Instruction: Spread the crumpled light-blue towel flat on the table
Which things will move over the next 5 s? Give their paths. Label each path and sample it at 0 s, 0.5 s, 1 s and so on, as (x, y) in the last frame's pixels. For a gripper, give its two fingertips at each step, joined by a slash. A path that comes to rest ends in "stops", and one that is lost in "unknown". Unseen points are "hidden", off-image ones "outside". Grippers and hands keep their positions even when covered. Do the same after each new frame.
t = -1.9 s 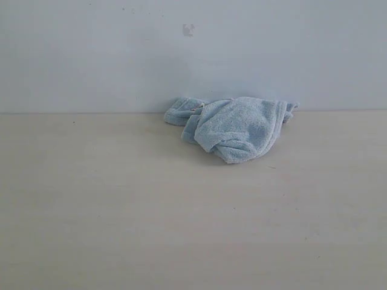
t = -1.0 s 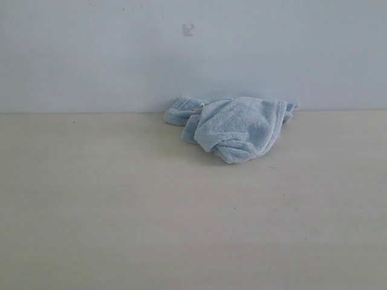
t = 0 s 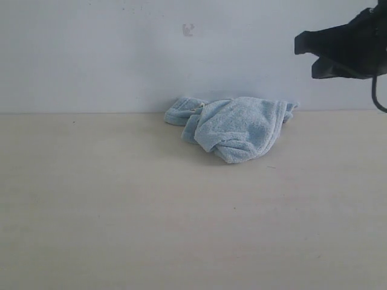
light-blue towel: (233, 127) (233, 127) (233, 127) (233, 127) (232, 127) (231, 128) (236, 131) stops
robot's right gripper: (317, 74)/(318, 74) (283, 95)/(311, 105) (267, 92)/(289, 102) (262, 103)/(284, 112) (256, 105)/(277, 114) (254, 126)/(262, 127) (277, 125)/(277, 125) (315, 99)/(316, 99) (282, 133)/(305, 140) (275, 134)/(299, 142) (271, 146)/(286, 152)

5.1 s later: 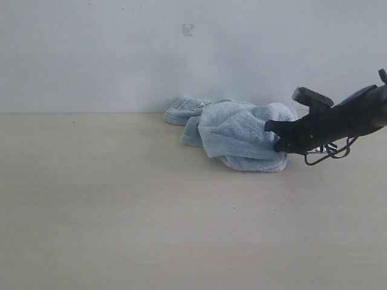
light-blue towel: (238, 133) (246, 133) (267, 148) (287, 152) (291, 173) (291, 178) (291, 178) (291, 178) (294, 175) (297, 178) (297, 178)
robot's left gripper: outside outside outside outside outside outside outside (45, 214)/(47, 213) (147, 192)/(161, 189) (172, 177)/(195, 188) (180, 174)/(203, 187)
robot's right gripper: (276, 148)/(280, 150) (300, 114)/(303, 114) (303, 59)/(306, 59) (341, 73)/(344, 73) (341, 113)/(344, 113) (341, 113)/(344, 113) (341, 113)/(344, 113) (342, 112)/(345, 112) (348, 105)/(351, 105) (354, 113)/(357, 112) (355, 113)/(358, 112)

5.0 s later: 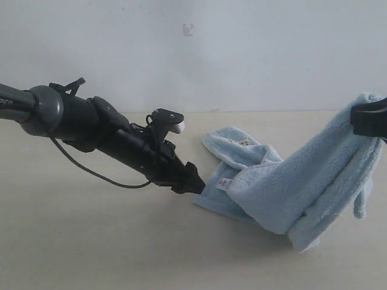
light-blue towel: (297, 178) (297, 178) (298, 177) (278, 180) (258, 180) (207, 191) (178, 187) (190, 201) (188, 222) (188, 219) (190, 210)
robot's left gripper: (180, 174)/(203, 187) (194, 181)/(215, 198) (195, 189)/(205, 200) (167, 198)/(168, 200) (126, 148)/(128, 150) (17, 90)/(20, 93) outside outside outside stops
robot's right gripper: (355, 113)/(358, 112) (355, 112)/(358, 112) (355, 112)/(358, 112) (357, 110)/(360, 110) (363, 108)/(366, 108) (367, 106)/(370, 105) outside outside outside outside outside

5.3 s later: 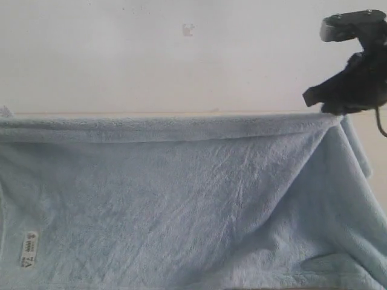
light-blue towel: (190, 204) (185, 194) (181, 187) (181, 187) (181, 187) (181, 187) (181, 187) (172, 195) (152, 211) stops
robot's left gripper: outside outside/(18, 113) outside (20, 178)/(22, 178) (48, 216)/(50, 216) (55, 235)/(57, 236) (55, 242)/(57, 242) (50, 248)/(52, 249) outside outside outside
robot's right gripper: (329, 114)/(332, 114) (277, 63)/(310, 58) (320, 76)/(326, 75) (331, 167)/(331, 167) (337, 164)/(337, 164) (340, 160)/(340, 160) (340, 151)/(340, 151) (340, 152)/(340, 152) (343, 152)/(343, 152) (341, 181)/(341, 181) (342, 187)/(342, 187)

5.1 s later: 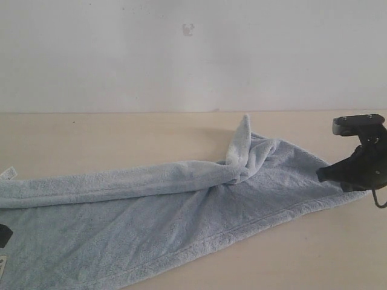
light-blue towel: (152, 211) (152, 211) (152, 211) (152, 211) (175, 219) (198, 230) (198, 230) (198, 230) (201, 226) (203, 222) (204, 221)
robot's left gripper: outside outside outside outside outside outside (6, 239)/(9, 240) (7, 238)/(9, 238) (7, 238)/(9, 238) (7, 237)/(9, 238) (4, 228)/(6, 229)
robot's right gripper: (344, 188)/(344, 188) (344, 187)/(344, 187) (344, 191)/(344, 191) (343, 189)/(344, 189) (367, 213)/(367, 213) outside (315, 121)/(339, 128) (302, 142)/(320, 147) (309, 139)/(309, 139) (337, 96)/(338, 96) (378, 114)/(378, 114)

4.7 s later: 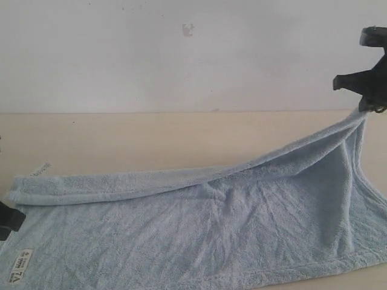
light-blue towel: (204, 220) (204, 222) (204, 222) (204, 222) (204, 222) (204, 222) (197, 216) (187, 192) (190, 199) (190, 272) (193, 248)
robot's left gripper: (5, 233)/(7, 233) (3, 219)/(10, 221) outside/(33, 186) (12, 191)/(45, 191) (17, 200)/(47, 200) (27, 201)/(37, 201) (10, 150)/(15, 150) outside outside outside outside
robot's right gripper: (362, 110)/(363, 110) (362, 107)/(362, 107) (348, 105)/(348, 105) (347, 106)/(348, 106) (347, 106)/(348, 106) (347, 106)/(348, 106) (350, 101)/(351, 101) (386, 57)/outside outside outside outside

